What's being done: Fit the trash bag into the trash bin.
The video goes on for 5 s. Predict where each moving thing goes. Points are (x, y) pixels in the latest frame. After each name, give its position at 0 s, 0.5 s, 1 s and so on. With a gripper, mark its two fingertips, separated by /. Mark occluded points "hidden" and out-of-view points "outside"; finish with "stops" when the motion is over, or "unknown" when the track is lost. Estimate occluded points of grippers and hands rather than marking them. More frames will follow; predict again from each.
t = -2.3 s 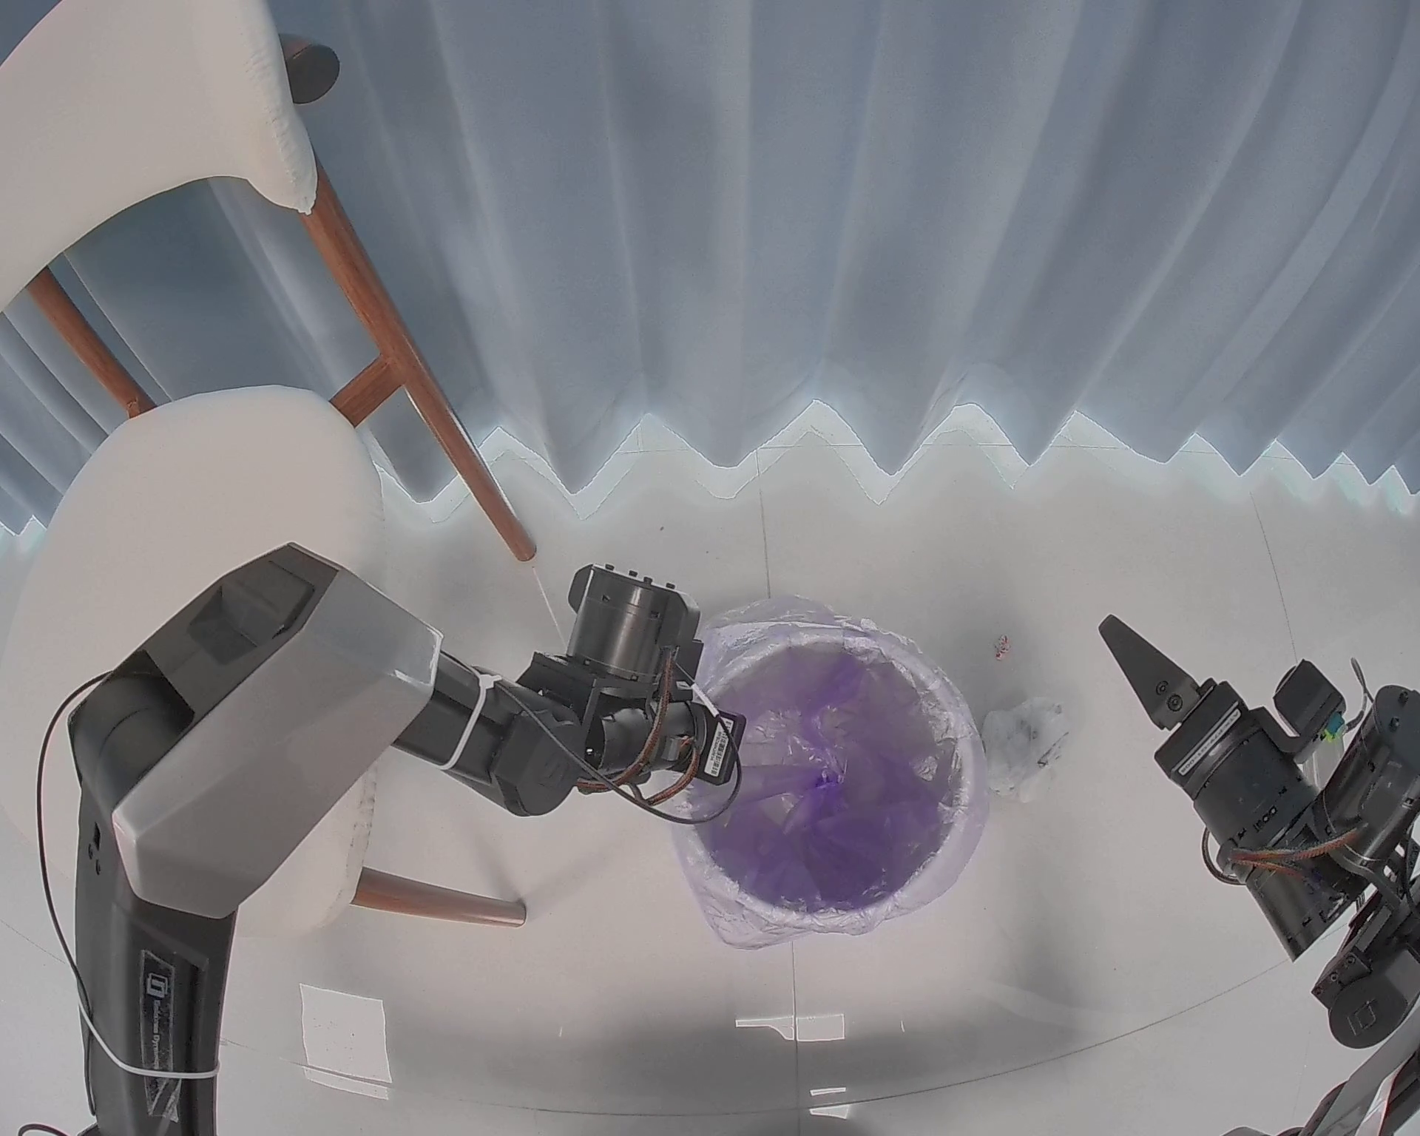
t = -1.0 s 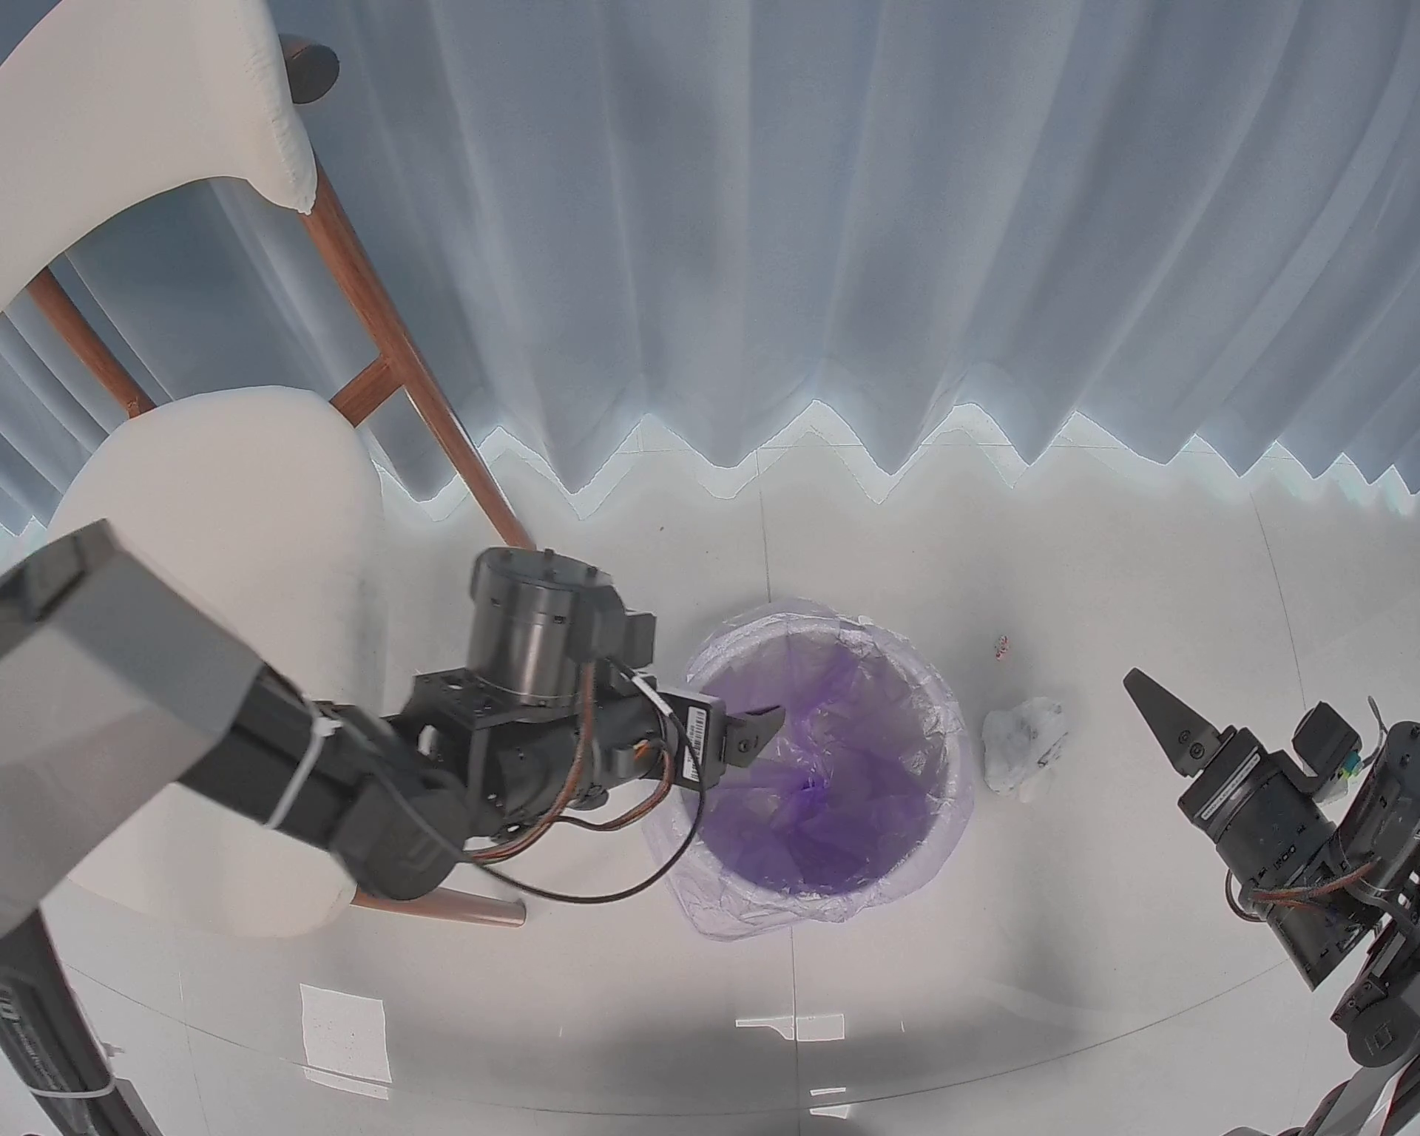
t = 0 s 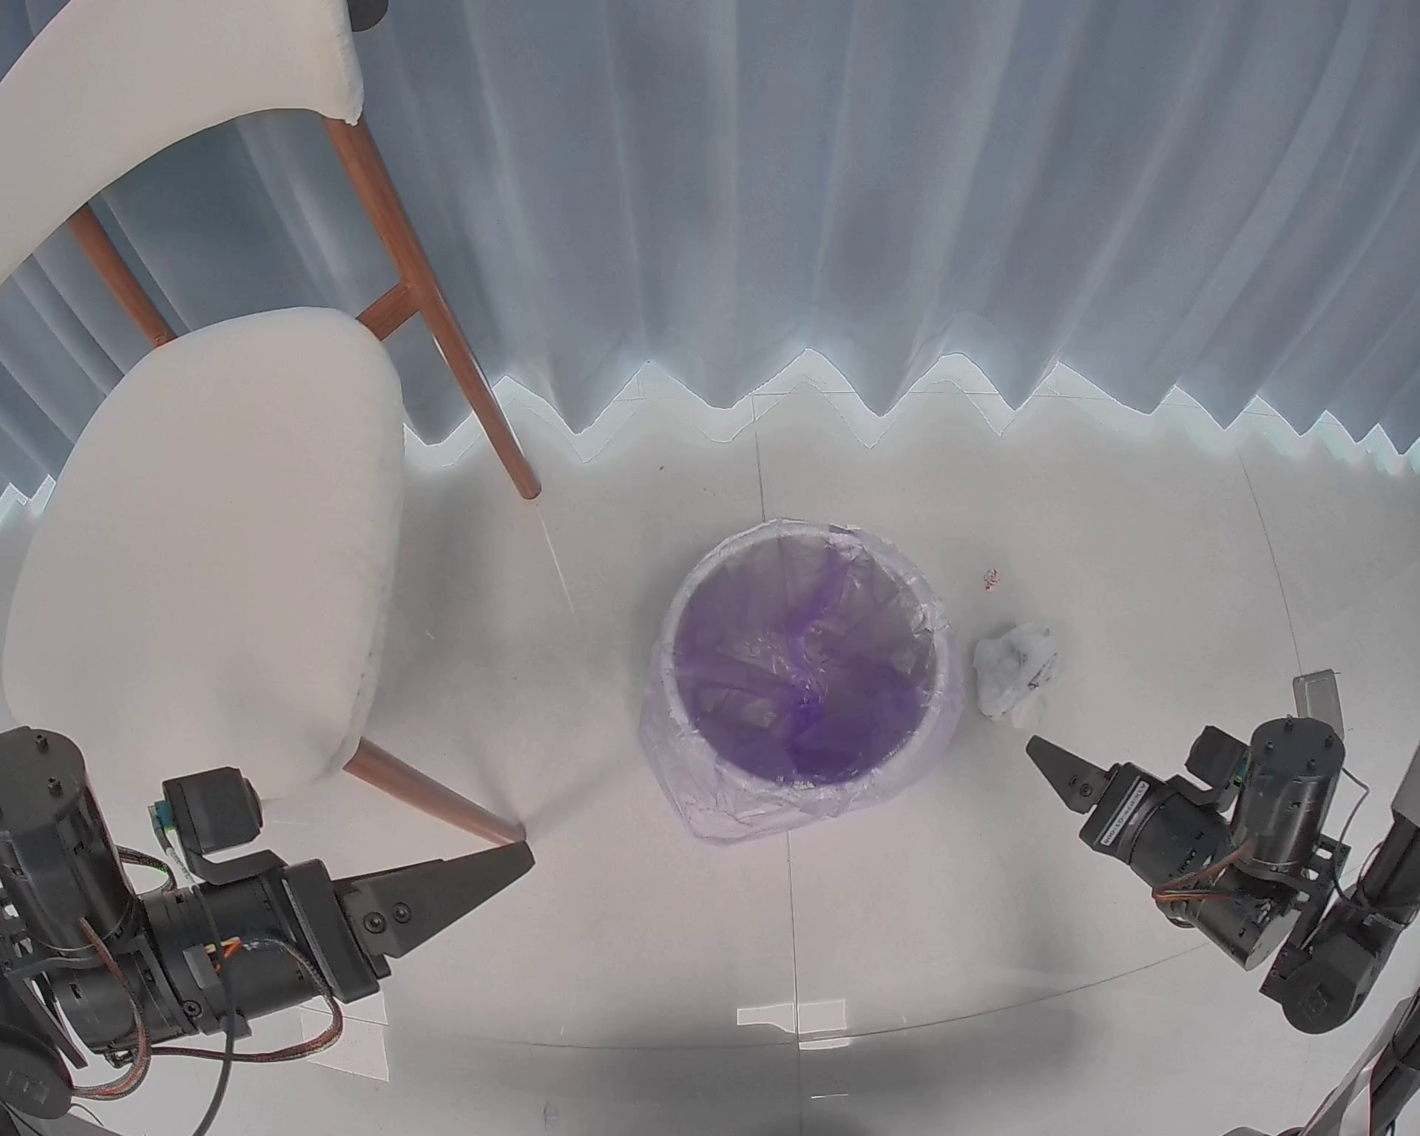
purple plastic trash bag: (799, 677) (801, 658) (798, 662) (790, 663) (774, 655) stops
round trash bin: (805, 663) (808, 640) (806, 644) (798, 645) (785, 635) stops
robot's left gripper: (445, 868)/(524, 858) (424, 710)/(471, 615) (411, 662)/(472, 584) (407, 678)/(470, 606) (372, 693)/(434, 631) (328, 729)/(385, 666) (277, 785)/(343, 791) (234, 770)/(278, 785) (222, 760)/(261, 776) (234, 777)/(275, 803) (220, 775)/(268, 809)
robot's right gripper: (1029, 753)/(1102, 786) (976, 767)/(1051, 775) (930, 747)/(1002, 754) (887, 730)/(961, 733) (858, 743)/(932, 740) (933, 798)/(1009, 799) (1067, 770)/(1141, 777) (1141, 725)/(1211, 733) (1091, 713)/(1162, 713) (1042, 712)/(1112, 709) (1007, 692)/(1076, 690)

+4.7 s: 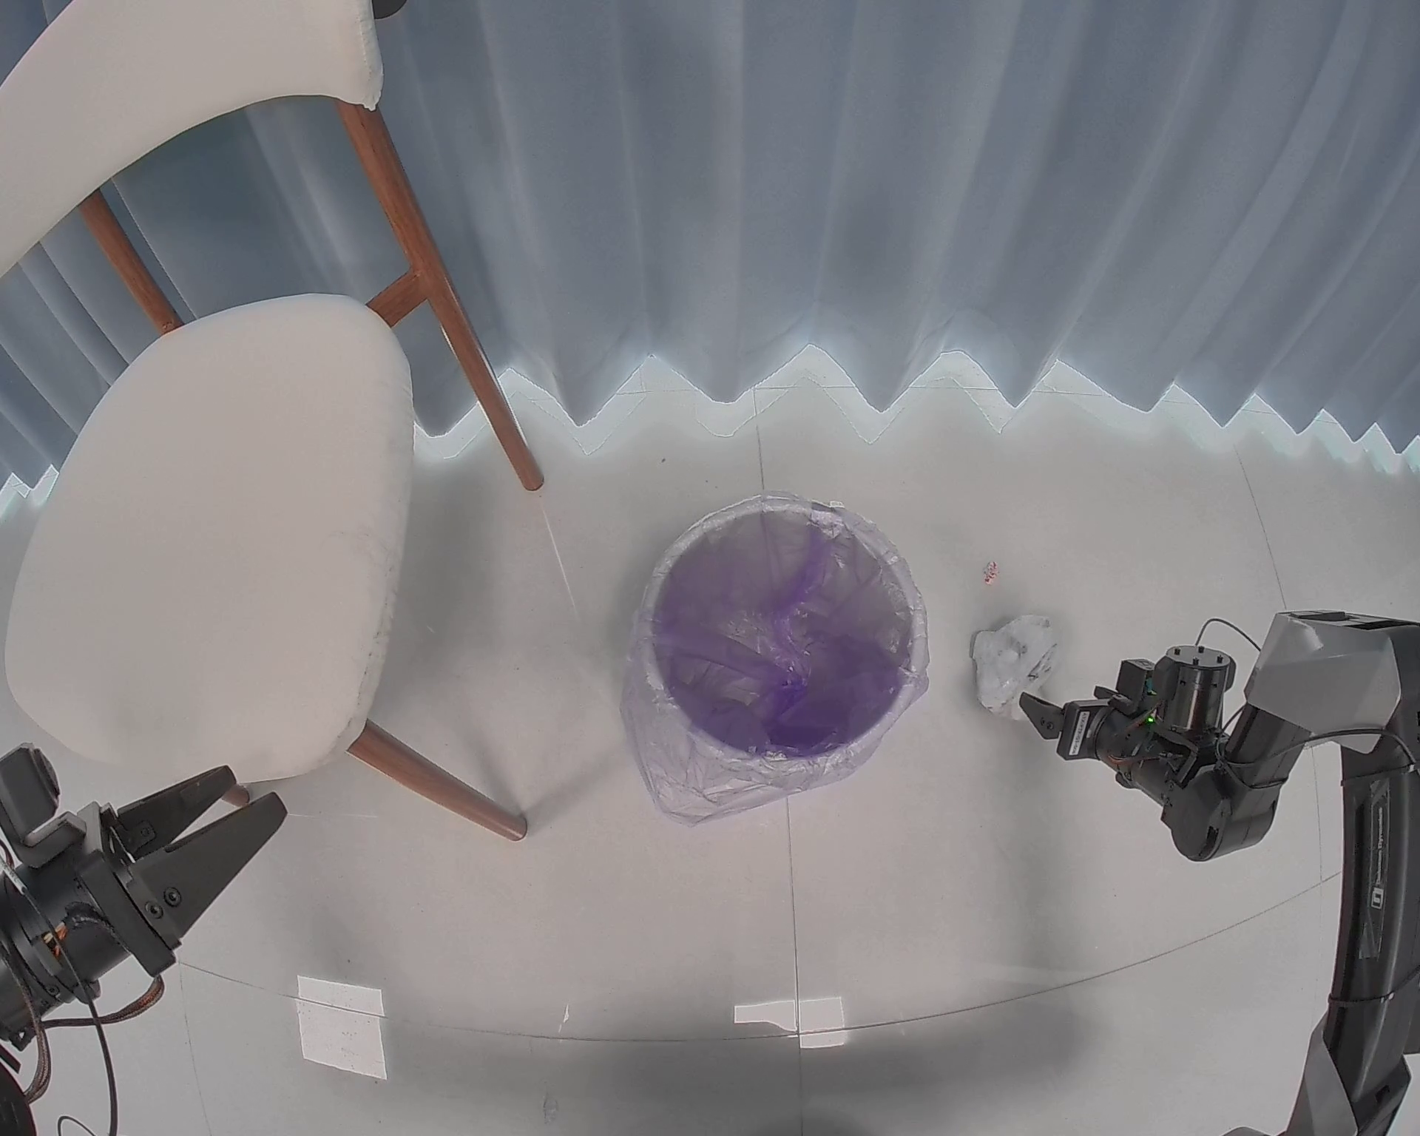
crumpled white paper: (1016, 663) (1016, 663) (1016, 663) (1015, 661) (1011, 659) (1007, 657) (1010, 659) (1033, 655) (1062, 653) (1061, 657) (1012, 651)
robot's left gripper: (230, 774)/(275, 807) (211, 776)/(260, 808) (207, 778)/(256, 811) (211, 790)/(261, 823) (208, 795)/(258, 829) (208, 799)/(259, 833) (194, 801)/(245, 840) (177, 862)/(231, 913) (169, 916)/(225, 988) (191, 1002)/(252, 1097) (184, 1018)/(262, 1132)
robot's right gripper: (1025, 703)/(1095, 699) (1001, 688)/(1069, 686) (991, 670)/(1058, 670) (986, 656)/(1053, 657) (985, 659)/(1049, 660) (1013, 661)/(1019, 662) (1022, 659)/(1028, 659) (1050, 657)/(1056, 657) (1083, 659)/(1090, 659) (1090, 662)/(1097, 662) (1029, 654)/(1037, 651)

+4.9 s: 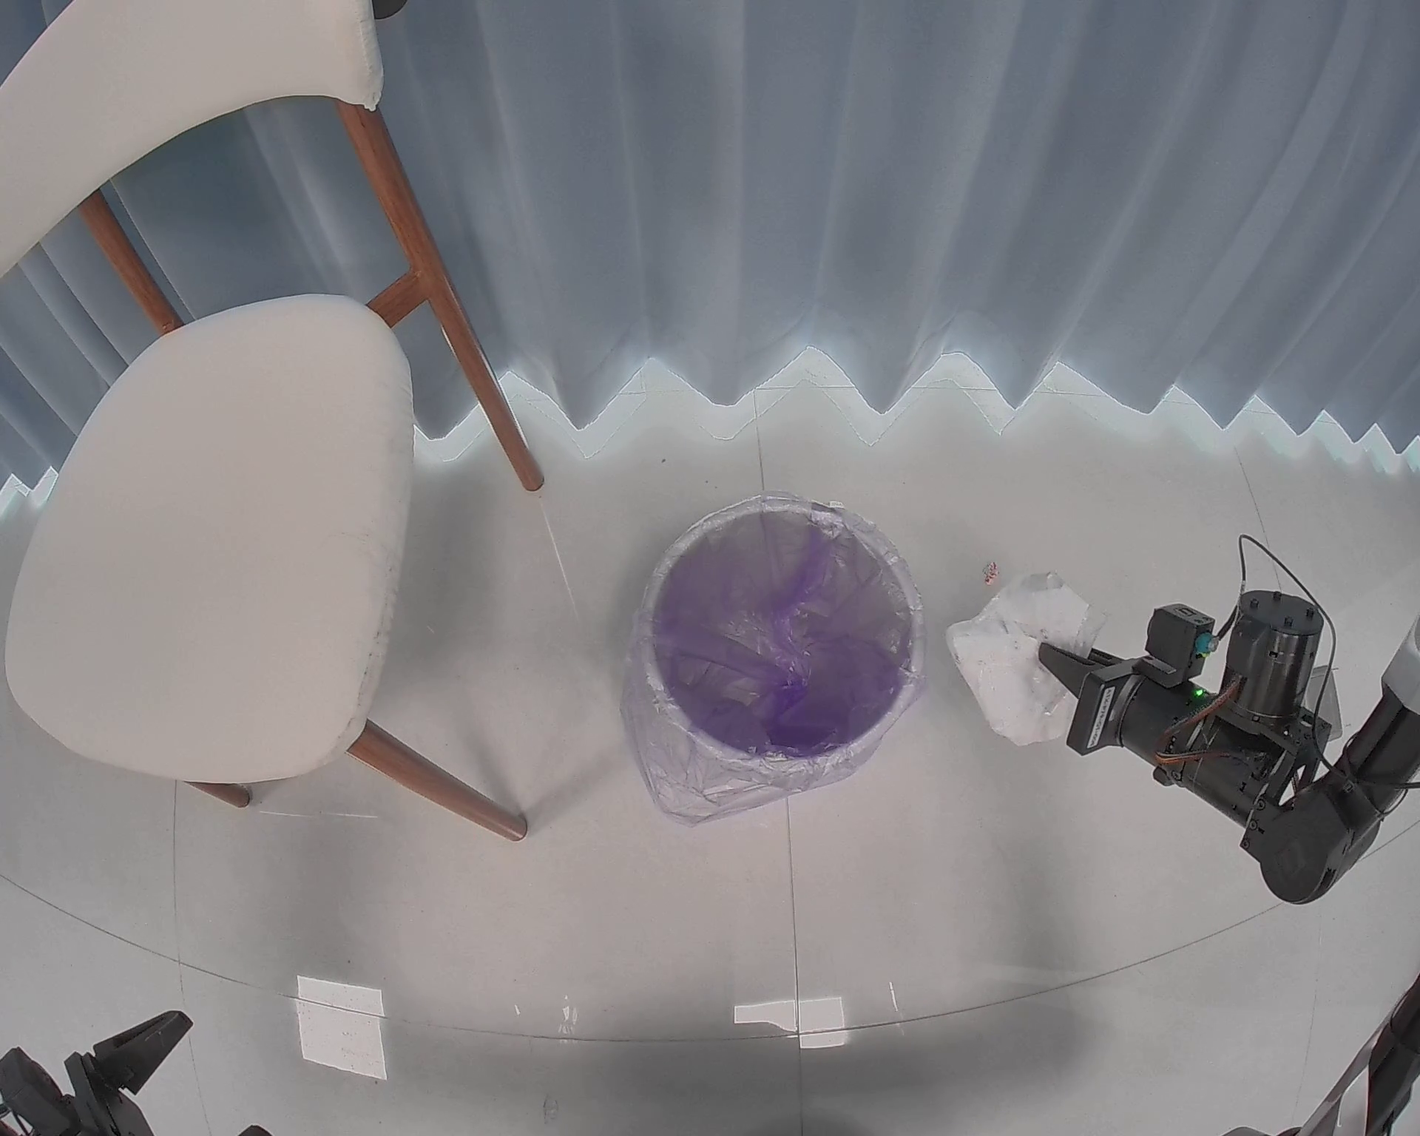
purple plastic trash bag: (774, 655) (774, 655) (774, 655) (774, 655) (770, 703) (773, 741) (777, 778) (779, 805) (769, 811) (764, 788) (781, 719)
round trash bin: (785, 635) (785, 635) (785, 635) (785, 635) (781, 690) (784, 734) (786, 777) (787, 807) (774, 814) (771, 789) (789, 714)
crumpled white paper: (1025, 657) (961, 629) (896, 601) (832, 628) (825, 670) (821, 701) (817, 732) (810, 766) (798, 801) (785, 803) (769, 763)
robot's left gripper: (187, 1018)/(263, 1131) (136, 983)/(235, 1084) (70, 953)/(173, 1011) (52, 951)/(153, 996) stops
robot's right gripper: (1042, 657)/(1050, 655) (981, 631)/(989, 628) (917, 604)/(925, 601) (853, 631)/(862, 627) (849, 673)/(857, 668) (848, 717)/(856, 712) (841, 733)/(848, 728) (832, 768)/(839, 763) (821, 797)/(829, 792) (803, 820)/(830, 801) (776, 811)/(860, 753)

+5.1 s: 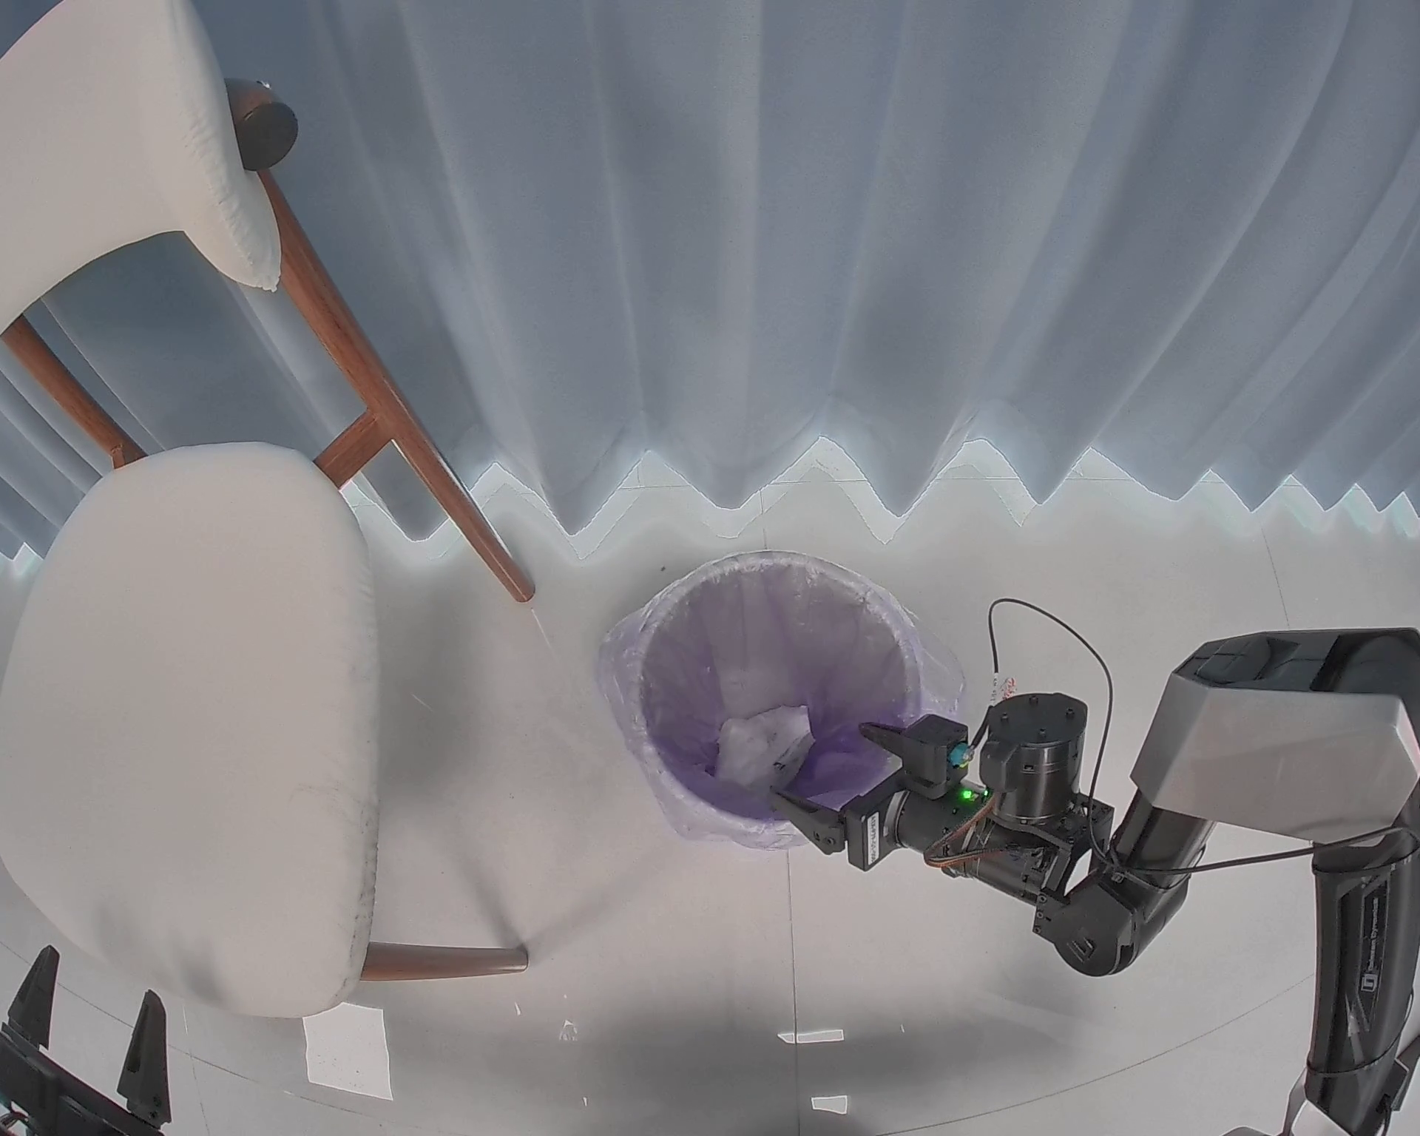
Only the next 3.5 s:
robot's left gripper: (57, 951)/(155, 997) (58, 952)/(155, 997) (57, 951)/(154, 995) (73, 952)/(182, 1019) (68, 953)/(171, 1010) (47, 951)/(145, 990) (71, 957)/(174, 1012) (34, 953)/(127, 979)
robot's right gripper: (776, 799)/(861, 741) (794, 752)/(885, 692) (914, 692)/(1009, 638) (1186, 636)/(1262, 601) (1272, 810)/(1339, 749) (1295, 981)/(1367, 899) (1295, 993)/(1371, 918) (1310, 985)/(1385, 910)

